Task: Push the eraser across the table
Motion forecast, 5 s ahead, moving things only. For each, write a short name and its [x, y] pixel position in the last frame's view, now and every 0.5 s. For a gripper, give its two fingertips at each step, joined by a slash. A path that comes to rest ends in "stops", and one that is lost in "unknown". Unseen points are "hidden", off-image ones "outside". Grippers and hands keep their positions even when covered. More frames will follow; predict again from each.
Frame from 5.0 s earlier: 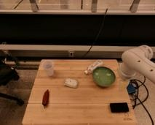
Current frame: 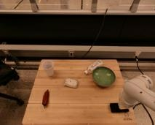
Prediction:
robot's right gripper: [122, 109]/[120, 105] [121, 110]/[119, 106] [120, 110]/[119, 106] [120, 109]/[119, 107] [119, 110]/[118, 107] [118, 109]/[117, 107] [122, 106]/[121, 105] [129, 105]/[128, 103] [133, 106]/[132, 105] [133, 109]/[133, 108] [133, 110]/[133, 109]

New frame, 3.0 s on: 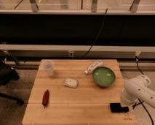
black rectangular eraser: [119, 108] [119, 108] [119, 108] [119, 108] [119, 108] [119, 108] [117, 108] [114, 108] [111, 108] [108, 108] [105, 109]
robot's right gripper: [122, 106]/[121, 105] [129, 105]/[128, 103] [133, 106]/[132, 105] [133, 109]/[133, 108] [133, 110]/[133, 109] [132, 111]/[131, 110] [129, 111]/[129, 110] [125, 110]/[124, 109] [121, 109]/[120, 108] [119, 110]/[118, 109] [115, 111]/[114, 110]

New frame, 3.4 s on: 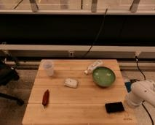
black rectangular eraser: [115, 107] [112, 108] [109, 108] [106, 109] [103, 109] [100, 109] [97, 110] [94, 110] [92, 110] [92, 110] [89, 112]
robot's right gripper: [126, 110]/[125, 109] [121, 109]/[121, 108] [119, 110]/[118, 108] [115, 111]/[115, 110] [111, 112]/[111, 111] [109, 114]/[108, 112] [106, 112]/[106, 111] [105, 111]/[104, 110] [103, 111]/[103, 110] [103, 111]/[102, 110] [101, 113]/[100, 112]

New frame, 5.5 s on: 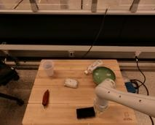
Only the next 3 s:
black rectangular eraser: [86, 113] [82, 113] [78, 114] [74, 114] [71, 114] [69, 114] [68, 114]
robot's right gripper: [97, 115]/[96, 114] [95, 116]/[94, 115] [91, 117]/[90, 117] [85, 118]/[84, 118] [83, 118]/[82, 117] [80, 117]/[79, 116] [76, 116]/[75, 115]

